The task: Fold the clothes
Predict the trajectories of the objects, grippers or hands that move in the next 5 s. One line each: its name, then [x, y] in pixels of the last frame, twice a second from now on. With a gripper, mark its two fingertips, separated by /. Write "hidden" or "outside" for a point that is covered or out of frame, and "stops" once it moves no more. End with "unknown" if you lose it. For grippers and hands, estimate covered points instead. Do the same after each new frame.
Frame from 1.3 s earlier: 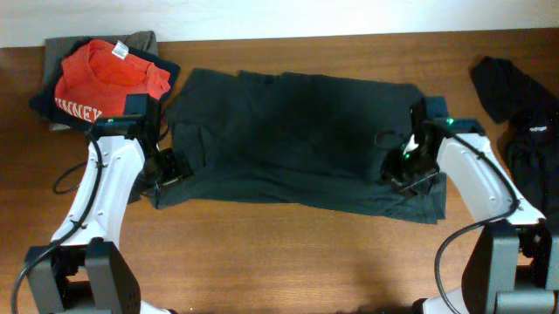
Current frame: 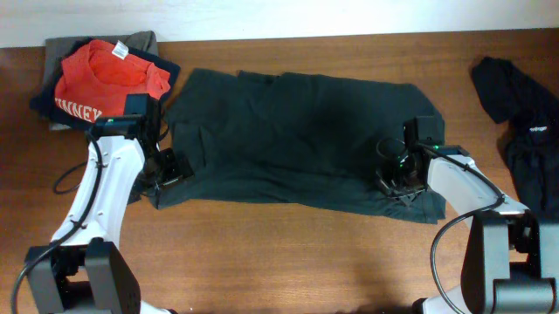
dark green t-shirt: [301, 143] [301, 143] [301, 143] [301, 143] [306, 146] [311, 149] stops
robot's left gripper: [141, 197]/[183, 179] [141, 196]/[183, 178] [142, 192]/[183, 174] [142, 190]/[183, 172] [142, 190]/[183, 172] [142, 190]/[183, 172] [147, 184]/[187, 168] [150, 176]/[192, 160] stops
robot's right gripper: [378, 184]/[381, 188] [383, 168]/[384, 169] [385, 153]/[397, 164] [410, 149]/[417, 154] [410, 178]/[410, 179] [417, 197]/[417, 197] [437, 205]/[438, 205] [383, 166]/[385, 167] [315, 175]/[315, 175] [299, 167]/[300, 168] [296, 150]/[296, 150]

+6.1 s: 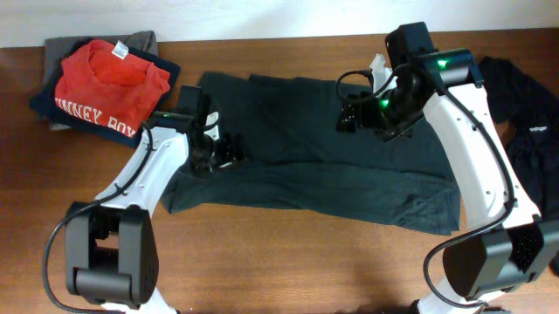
robot's left gripper: [219, 171]/[250, 157] [214, 173]/[244, 156] [218, 171]/[247, 154] [224, 164]/[242, 154] [233, 156]/[233, 156] [234, 128]/[234, 128] [214, 144]/[245, 126] [194, 172]/[224, 159] [206, 174]/[206, 174] [200, 174]/[200, 174] [181, 178]/[181, 178]
robot's right gripper: [338, 128]/[373, 133] [339, 129]/[375, 134] [341, 129]/[377, 133] [342, 129]/[379, 133] [343, 129]/[379, 133] [343, 130]/[380, 134] [347, 143]/[379, 147] [375, 188]/[387, 190] [398, 202]/[399, 202] [401, 211]/[402, 211] [419, 212]/[419, 212]

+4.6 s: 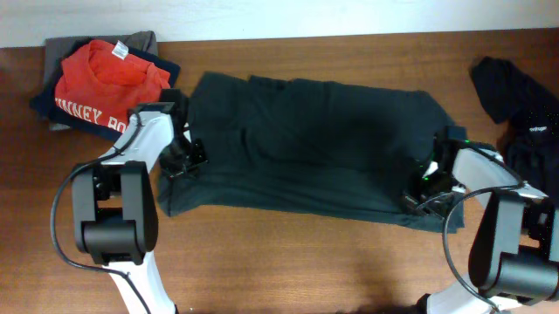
dark green t-shirt: [314, 151] [314, 153] [315, 154] [315, 154] [315, 154] [315, 154] [315, 154] [315, 154] [315, 154] [330, 160] [331, 161]
robot's left gripper: [194, 175]/[194, 175] [181, 180]/[181, 180] [158, 162]/[158, 162] [189, 169]/[189, 169] [193, 175]/[193, 175] [194, 176]/[194, 176] [193, 175]/[193, 175] [192, 171]/[192, 171] [192, 171]/[192, 171] [192, 171]/[193, 171] [197, 171]/[197, 171]
robot's right gripper: [409, 211]/[409, 211] [420, 214]/[421, 214] [441, 197]/[441, 197] [438, 203]/[438, 203] [438, 215]/[438, 215] [463, 228]/[463, 228] [466, 220]/[466, 220] [435, 197]/[435, 197] [435, 207]/[436, 208] [454, 221]/[454, 221] [458, 225]/[458, 225]

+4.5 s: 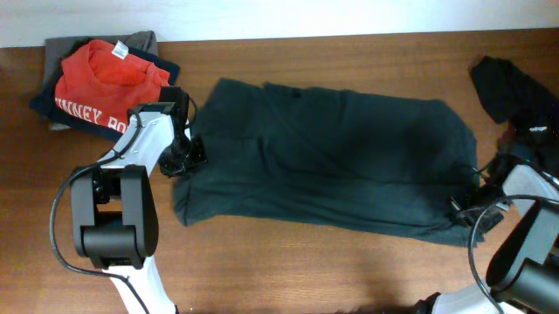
dark green t-shirt: [330, 160] [331, 161] [332, 162] [334, 162] [333, 162] [332, 163] [324, 171] [313, 185] [307, 189] stops
robot's left gripper: [192, 171]/[193, 171] [197, 171]/[197, 171] [197, 169]/[197, 169] [224, 173]/[224, 173] [230, 175]/[230, 175] [221, 175]/[221, 175] [209, 194]/[209, 194] [203, 216]/[203, 216] [173, 208]/[180, 205] [168, 153]/[198, 140] [203, 97]/[233, 89]
robot's right gripper: [454, 221]/[454, 221] [458, 225]/[458, 225] [458, 225]/[458, 225] [458, 225]/[458, 225] [458, 225]/[458, 225] [457, 227]/[458, 227] [456, 229]/[456, 229] [458, 229]/[458, 230] [482, 211]/[483, 212] [440, 165]/[465, 188] [381, 161]/[414, 176]

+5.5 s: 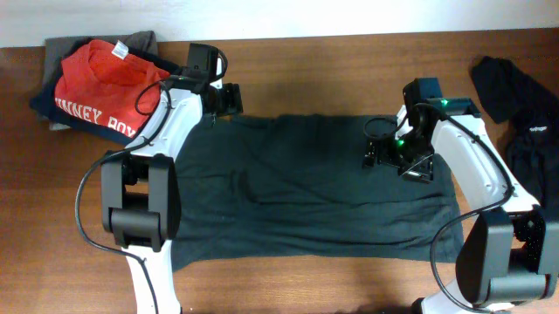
robot's left gripper: [213, 106]/[238, 101] [230, 118]/[248, 116] [236, 115]/[238, 115] [232, 108]/[232, 108] [225, 79]/[230, 78] [201, 106]/[228, 105] [185, 113]/[210, 111] [198, 117]/[202, 116] [190, 110]/[198, 110] [186, 109]/[205, 107] [218, 102]/[236, 102]

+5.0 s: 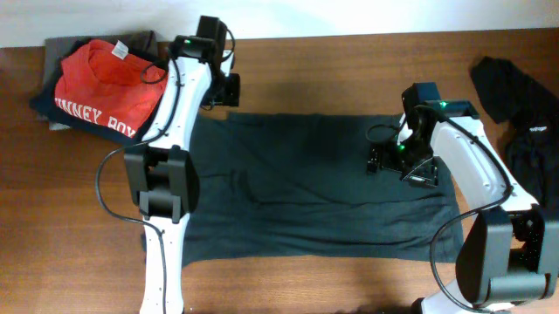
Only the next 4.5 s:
robot's left gripper: [218, 102]/[236, 102] [223, 113]/[234, 113] [228, 112]/[228, 112] [220, 114]/[220, 114] [223, 128]/[223, 128] [223, 129]/[223, 129] [223, 129]/[223, 129] [224, 127]/[224, 127] [225, 123]/[225, 123] [225, 122]/[225, 122]
robot's right gripper: [369, 173]/[409, 183] [369, 172]/[409, 183] [369, 172]/[409, 183] [372, 172]/[406, 181] [398, 128]/[426, 141] [409, 117]/[434, 129] [408, 116]/[430, 126] [407, 121]/[428, 130] [418, 124]/[418, 124] [418, 108]/[437, 112]

